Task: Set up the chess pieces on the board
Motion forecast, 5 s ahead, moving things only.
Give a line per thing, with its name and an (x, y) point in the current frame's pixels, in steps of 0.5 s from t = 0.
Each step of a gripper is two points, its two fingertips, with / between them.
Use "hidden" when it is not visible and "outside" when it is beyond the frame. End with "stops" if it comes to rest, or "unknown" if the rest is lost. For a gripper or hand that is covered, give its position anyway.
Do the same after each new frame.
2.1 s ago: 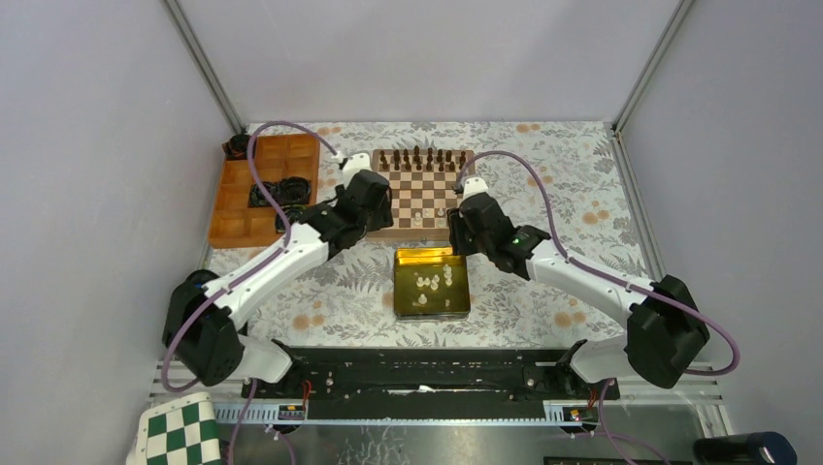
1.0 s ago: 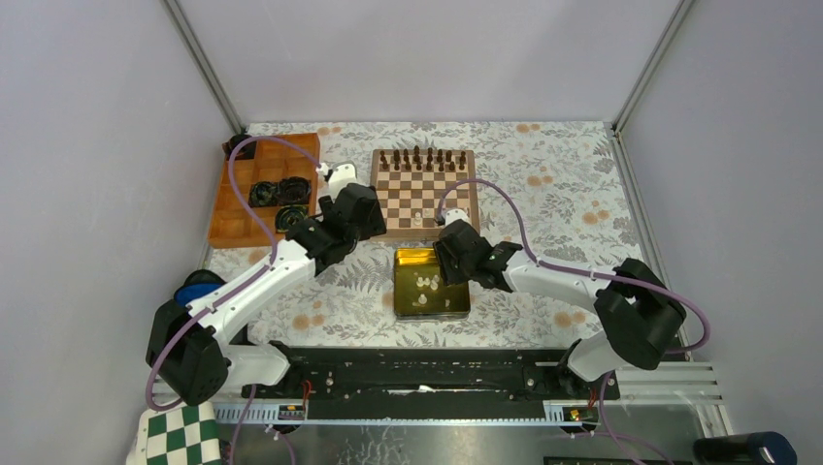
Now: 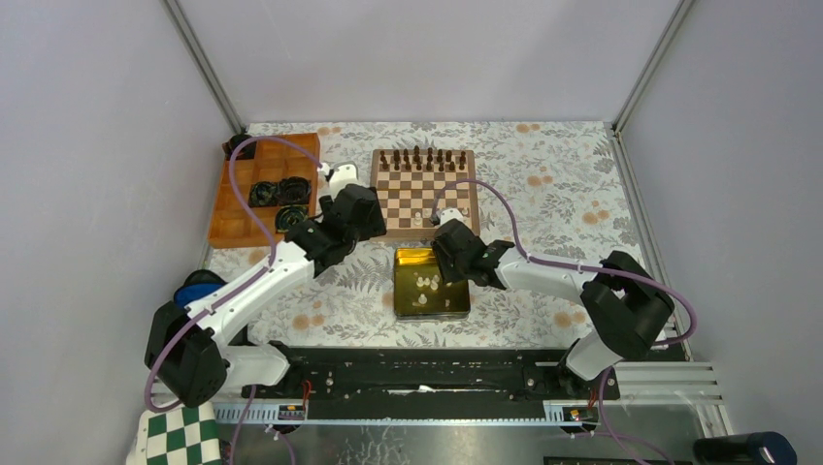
robot's right gripper: (441, 273)/(451, 270) (444, 271)/(447, 270) (444, 265)/(447, 265) (427, 238)/(429, 237) (429, 223)/(431, 223) (426, 219)/(428, 219) stops

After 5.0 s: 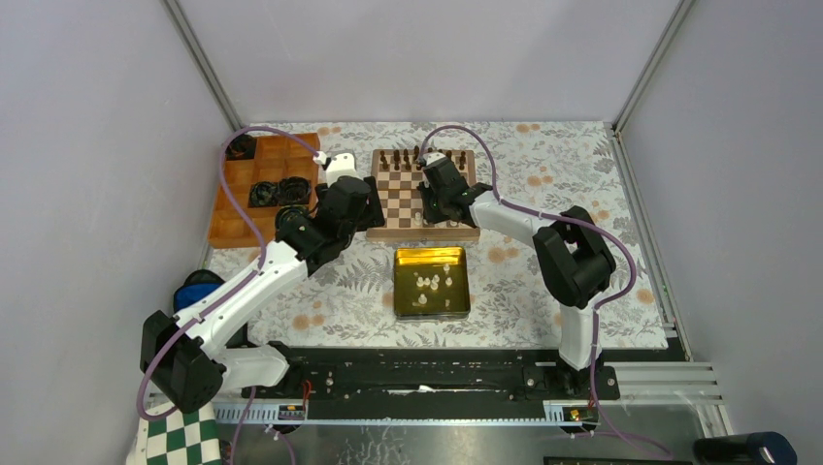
robot's left gripper: (349, 210)/(379, 206) (350, 211)/(380, 206) (350, 211)/(380, 206) (349, 212)/(380, 208) (348, 213)/(381, 208) (353, 227)/(387, 225) (359, 234)/(392, 233) (397, 252)/(422, 262) (412, 268)/(428, 277) (415, 279)/(427, 288) (420, 279)/(432, 287)
robot's right gripper: (426, 216)/(428, 215) (428, 218)/(430, 217) (427, 219)/(432, 218) (428, 223)/(436, 221) (426, 214)/(435, 211) (445, 231)/(459, 227) (449, 264)/(462, 257) (467, 248)/(482, 243) (479, 247)/(494, 243) stops

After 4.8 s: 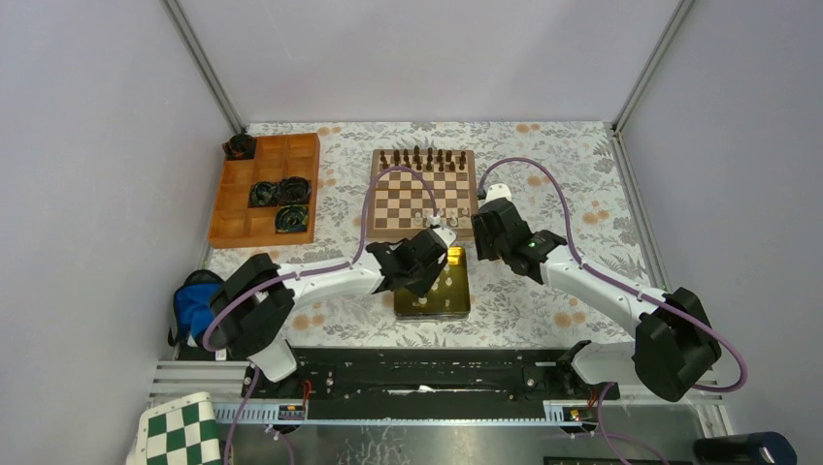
robot's left gripper: (419, 279)/(431, 287) (420, 278)/(432, 287) (420, 278)/(430, 285) (423, 275)/(432, 280) (424, 275)/(431, 280) (421, 273)/(432, 281) (422, 275)/(429, 280) (422, 278)/(426, 281) (420, 274)/(423, 276) (407, 228)/(411, 229) (378, 219)/(382, 219)

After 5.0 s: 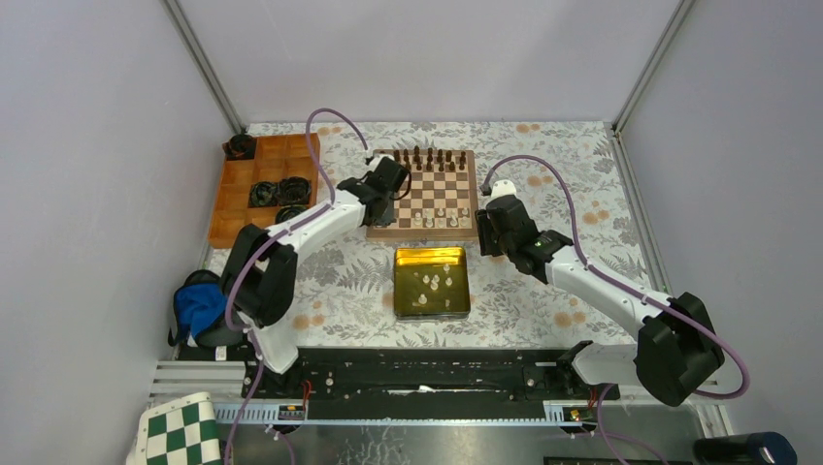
robot's left gripper: (378, 219)/(382, 219) (374, 221)/(377, 221) (376, 219)/(380, 219) (378, 218)/(382, 218) (377, 218)/(381, 218) (374, 218)/(383, 217) (371, 209)/(383, 208) (402, 242)/(419, 246) (415, 264)/(431, 270) (425, 279)/(439, 289) (430, 282)/(443, 292)
robot's right gripper: (481, 240)/(496, 237) (481, 239)/(496, 236) (481, 239)/(496, 236) (481, 239)/(496, 236) (481, 239)/(496, 236) (481, 238)/(496, 235) (481, 238)/(496, 235) (483, 237)/(498, 234) (496, 235)/(511, 234) stops

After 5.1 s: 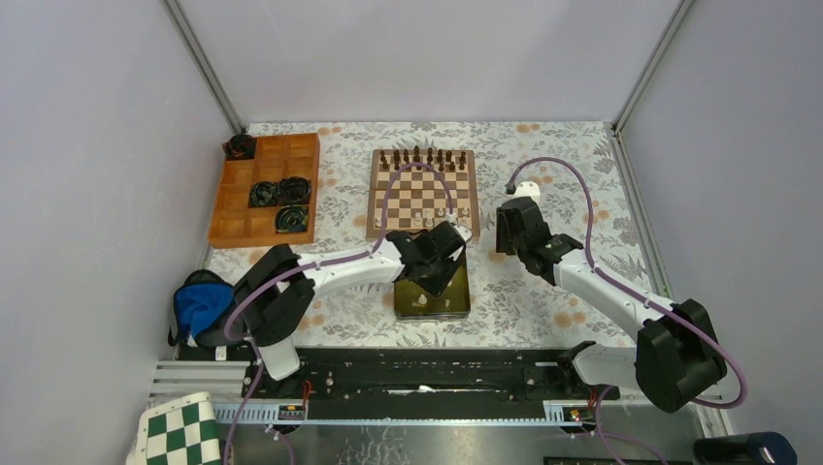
robot's left gripper: (431, 282)/(444, 291) (435, 279)/(448, 288) (436, 280)/(446, 287) (437, 282)/(443, 286) (437, 280)/(442, 284) (440, 257)/(445, 260) (406, 225)/(413, 226) (391, 220)/(396, 220) stops

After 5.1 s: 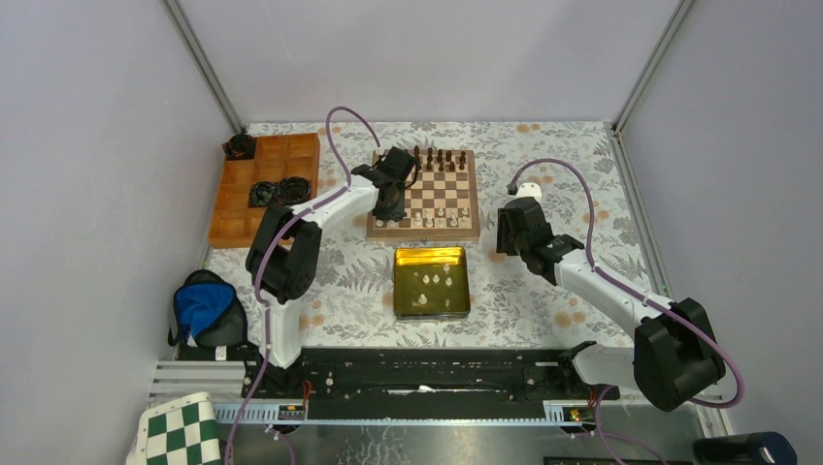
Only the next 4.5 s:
robot's left gripper: (390, 218)/(396, 218) (389, 216)/(395, 216) (387, 217)/(396, 217) (386, 216)/(397, 215) (387, 209)/(409, 210) (410, 254)/(426, 259) (418, 278)/(432, 285) (421, 288)/(435, 296) (422, 294)/(435, 301) (426, 297)/(433, 301)

